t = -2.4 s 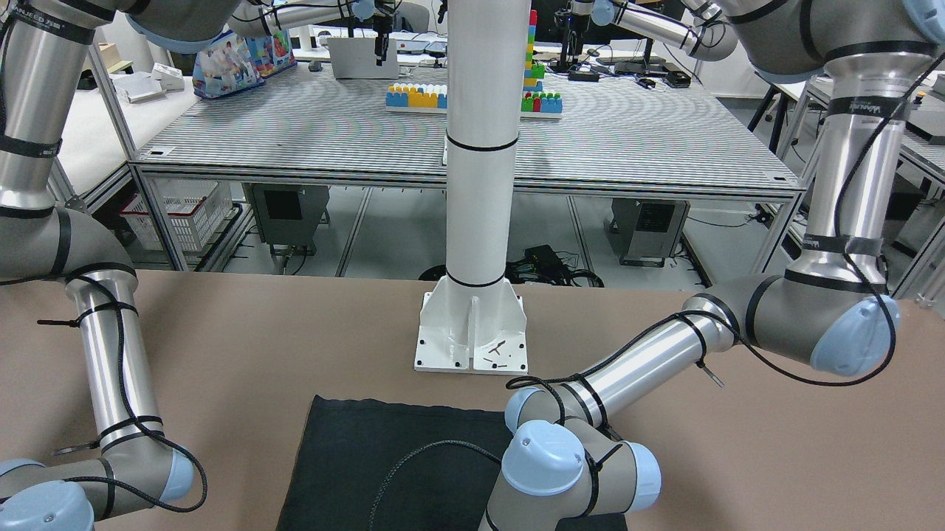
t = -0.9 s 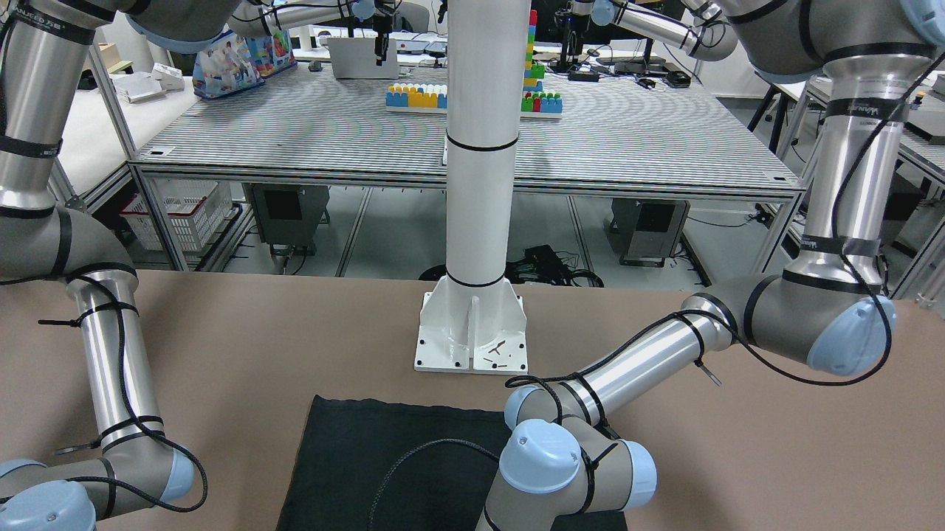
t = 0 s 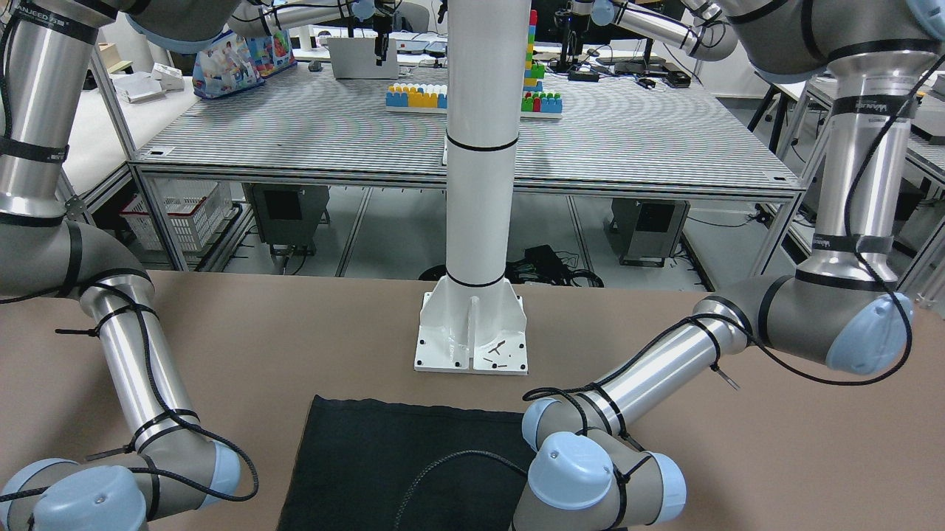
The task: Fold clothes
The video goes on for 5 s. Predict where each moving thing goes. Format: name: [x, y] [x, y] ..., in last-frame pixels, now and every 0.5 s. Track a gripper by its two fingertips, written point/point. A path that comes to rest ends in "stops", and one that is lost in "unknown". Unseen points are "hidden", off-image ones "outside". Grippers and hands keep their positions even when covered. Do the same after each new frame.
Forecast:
left gripper: outside outside outside outside outside [292, 501]/[351, 494] [300, 467]/[353, 464] [309, 425]/[354, 425] [300, 401]/[340, 403] [296, 395]/[335, 397] [296, 395]/[334, 397]
right gripper: outside outside outside outside outside outside outside [529, 422]/[576, 437] [564, 414]/[605, 423] [579, 412]/[613, 419] [584, 413]/[611, 419]

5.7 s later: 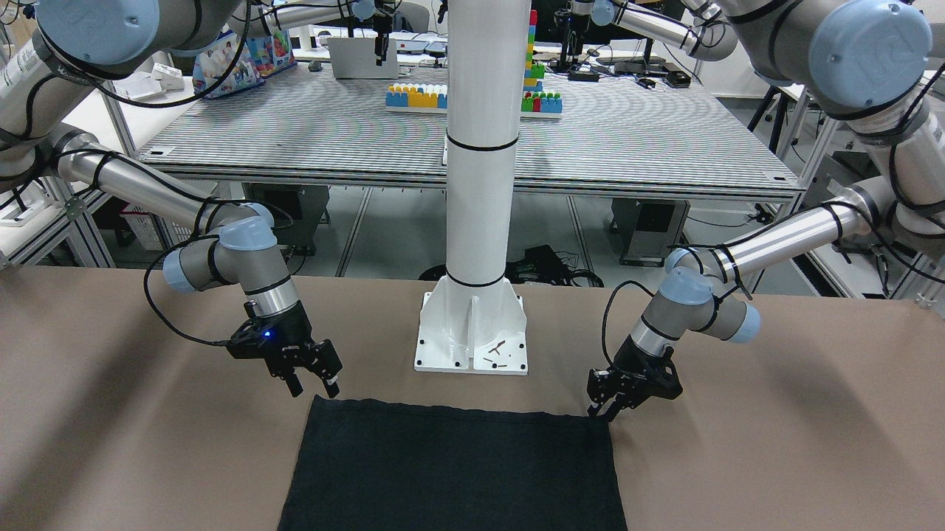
left gripper: [295, 395]/[334, 397] [295, 396]/[333, 397] [294, 397]/[332, 397] [300, 397]/[330, 397] [305, 397]/[328, 398] [310, 398]/[326, 399] [314, 401]/[324, 401] [315, 403]/[323, 403] [313, 404]/[321, 404] [308, 401]/[315, 401] [302, 398]/[309, 398]

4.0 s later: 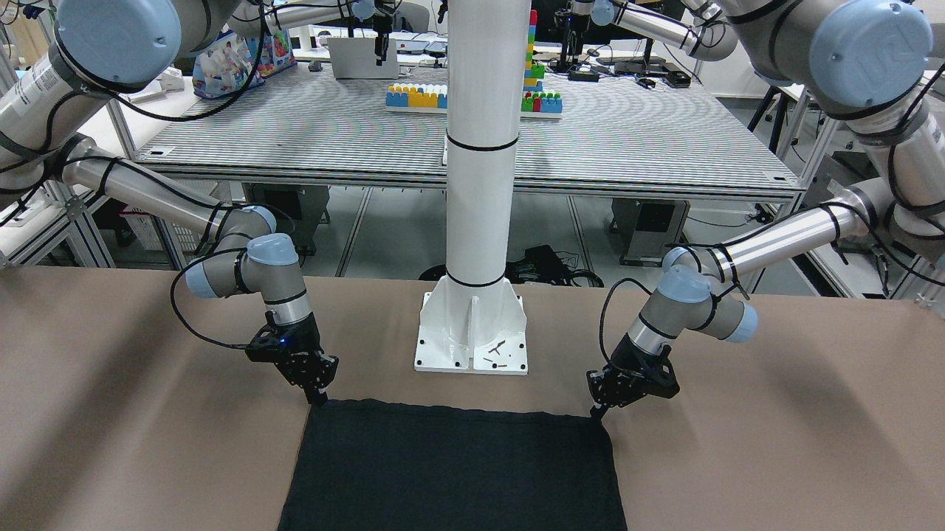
black T-shirt: [455, 471] [452, 469] [449, 468] [445, 464] [440, 457] [433, 451] [427, 445] [420, 451] [415, 476] [407, 491] [397, 492]
left gripper: [313, 404]/[320, 404] [307, 401]/[315, 401] [302, 398]/[309, 398] [304, 379]/[311, 378] [311, 352]/[317, 349] [309, 337]/[315, 334] [306, 322]/[312, 319] [287, 336]/[294, 333] [243, 396]/[250, 393] [214, 447]/[222, 443] [203, 486]/[212, 482]
right gripper: [594, 417]/[600, 420] [597, 422]/[604, 425] [601, 427]/[608, 430] [597, 414]/[604, 418] [588, 390]/[595, 394] [587, 398]/[594, 403] [587, 407]/[594, 412] [586, 413]/[594, 417] outside outside outside

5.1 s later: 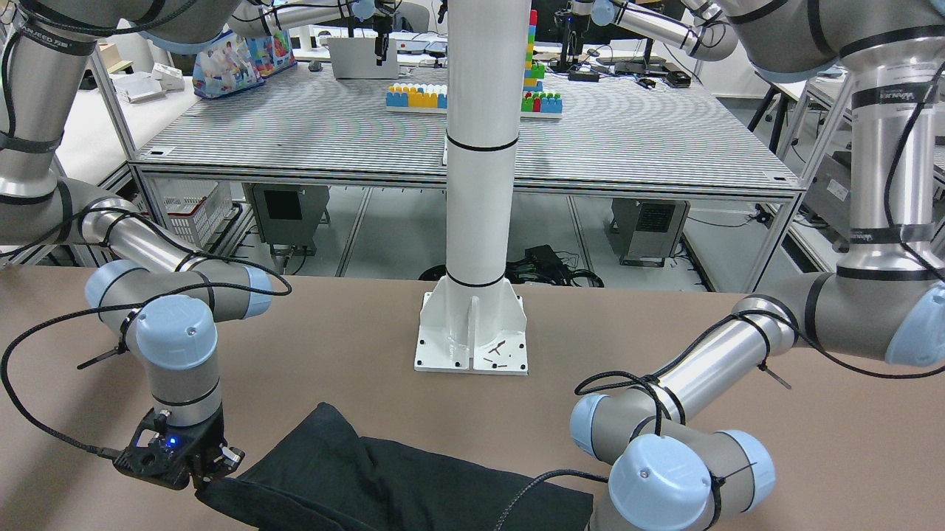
black T-shirt: [396, 493] [395, 493] [394, 493] [394, 493] [394, 493] [393, 493] [393, 493] [394, 493] [394, 494] [417, 501] [431, 506]
left gripper: [201, 493]/[210, 488] [208, 510]/[217, 506] [216, 520]/[226, 515] [228, 516]/[238, 507] [236, 512]/[248, 500] [236, 511]/[248, 500] [236, 510]/[248, 500] [239, 510]/[252, 499] [242, 510]/[255, 497] [243, 510]/[256, 497] [251, 512]/[264, 498]

